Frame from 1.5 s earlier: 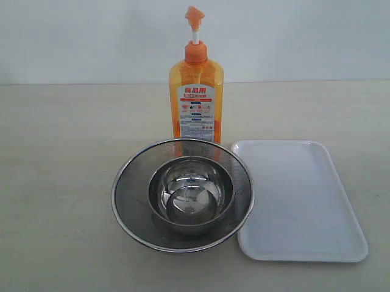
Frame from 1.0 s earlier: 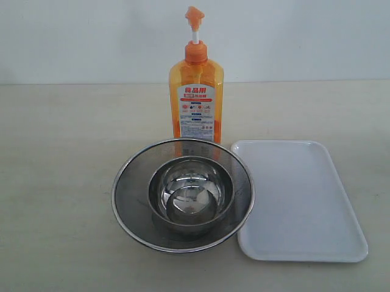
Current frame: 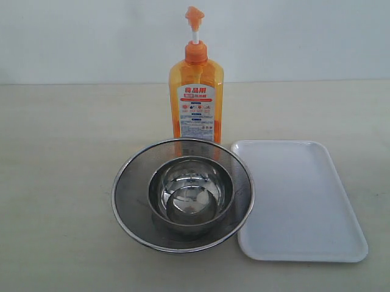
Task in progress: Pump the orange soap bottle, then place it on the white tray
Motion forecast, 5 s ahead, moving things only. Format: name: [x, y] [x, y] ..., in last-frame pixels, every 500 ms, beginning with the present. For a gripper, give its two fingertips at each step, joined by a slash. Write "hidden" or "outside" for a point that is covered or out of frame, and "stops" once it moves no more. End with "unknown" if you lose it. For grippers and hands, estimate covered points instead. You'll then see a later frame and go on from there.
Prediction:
robot's left gripper: outside outside outside [91, 36]/[92, 37] [102, 41]/[114, 54] [138, 50]/[153, 70] [147, 63]/[161, 80] [160, 71]/[172, 92] [169, 76]/[184, 98] [179, 75]/[194, 97] [193, 75]/[205, 97]

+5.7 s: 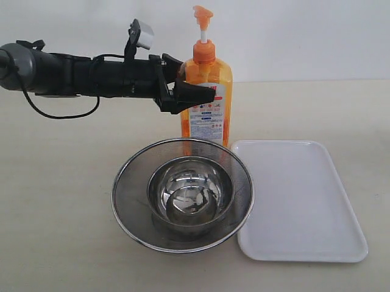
orange soap pump bottle: [205, 98] [206, 98] [205, 96] [198, 92] [166, 79] [123, 67] [79, 73] [36, 83] [19, 92] [19, 96] [29, 103]
robot's left gripper: [201, 74]/[214, 94] [203, 81]/[215, 100] [205, 83]/[214, 98] [198, 75]/[210, 91] [166, 62]/[179, 78] [119, 48]/[135, 63] [64, 42]/[90, 60] [9, 50]/[44, 62] outside/[23, 77] outside/[25, 76] [2, 80]/[38, 88]

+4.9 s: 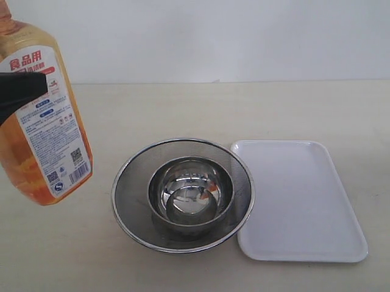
orange soap pump bottle: [30, 100] [22, 115] [13, 130] [26, 137] [37, 142] [48, 147] [59, 152] [62, 151] [65, 149] stops
robot's left gripper: [2, 71]/[37, 79] outside/[8, 70] outside/[14, 110] outside/[32, 121] [10, 120]/[52, 127] [29, 128]/[69, 136] [43, 130]/[82, 148] [57, 123]/[94, 146] [53, 126]/[90, 149] stops

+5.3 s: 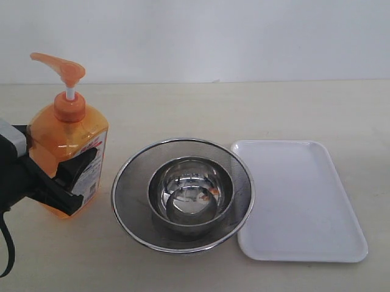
orange soap pump bottle: [67, 150] [69, 150] [71, 151] [73, 150] [73, 150] [73, 149] [66, 148] [60, 146] [61, 145] [77, 145] [79, 145]
robot's left gripper: [52, 126]/[90, 150] [53, 126]/[90, 150] [57, 127]/[93, 152] [59, 125]/[95, 150] [59, 125]/[95, 151] [60, 125]/[95, 151] [60, 125]/[95, 151] [57, 125]/[92, 152] [34, 124]/[74, 139] [57, 122]/[95, 145] [64, 124]/[101, 146]
robot's right gripper: outside [204, 10]/[206, 10] [100, 21]/[101, 20] [21, 44]/[22, 44] [44, 61]/[45, 61] [90, 59]/[91, 59] [108, 53]/[108, 53] [195, 37]/[195, 37] [203, 30]/[203, 30] [197, 26]/[197, 26] [187, 25]/[187, 25]

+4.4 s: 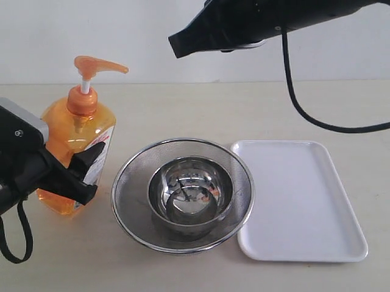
orange soap pump bottle: [77, 145] [77, 145] [85, 146] [91, 148] [91, 148] [94, 151] stops
robot's left gripper: [58, 123]/[96, 146] [61, 124]/[99, 146] [67, 125]/[105, 149] [77, 126]/[112, 153] [77, 126]/[112, 153] [80, 127]/[115, 155] stops
robot's right gripper: [196, 31]/[196, 31] [191, 23]/[191, 23] [151, 36]/[151, 36] [135, 65]/[135, 65] [134, 64]/[134, 64] [132, 71]/[132, 71] [133, 72]/[133, 72] [133, 82]/[133, 82] [149, 61]/[149, 61] [128, 68]/[128, 68] [122, 82]/[122, 82]

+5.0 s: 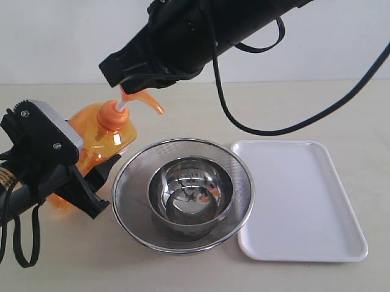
orange soap pump bottle: [94, 150] [91, 149] [89, 149] [87, 151] [93, 151] [96, 151] [92, 151] [92, 152] [91, 153] [91, 148] [78, 143]
robot's left gripper: [82, 126]/[113, 158] [79, 126]/[111, 157] [78, 126]/[110, 157] [78, 127]/[110, 158] [87, 128]/[118, 160] [87, 127]/[118, 159] [82, 127]/[113, 158] [82, 127]/[113, 158] [80, 129]/[112, 161] [79, 122]/[114, 149] [60, 119]/[100, 135]
robot's right gripper: [122, 82]/[122, 82] [119, 89]/[119, 89] [117, 92]/[117, 92] [121, 97]/[121, 97] [157, 39]/[157, 39] [141, 85]/[141, 85] [130, 95]/[130, 95] [130, 97]/[130, 97] [131, 107]/[131, 107] outside [281, 99]/[281, 99]

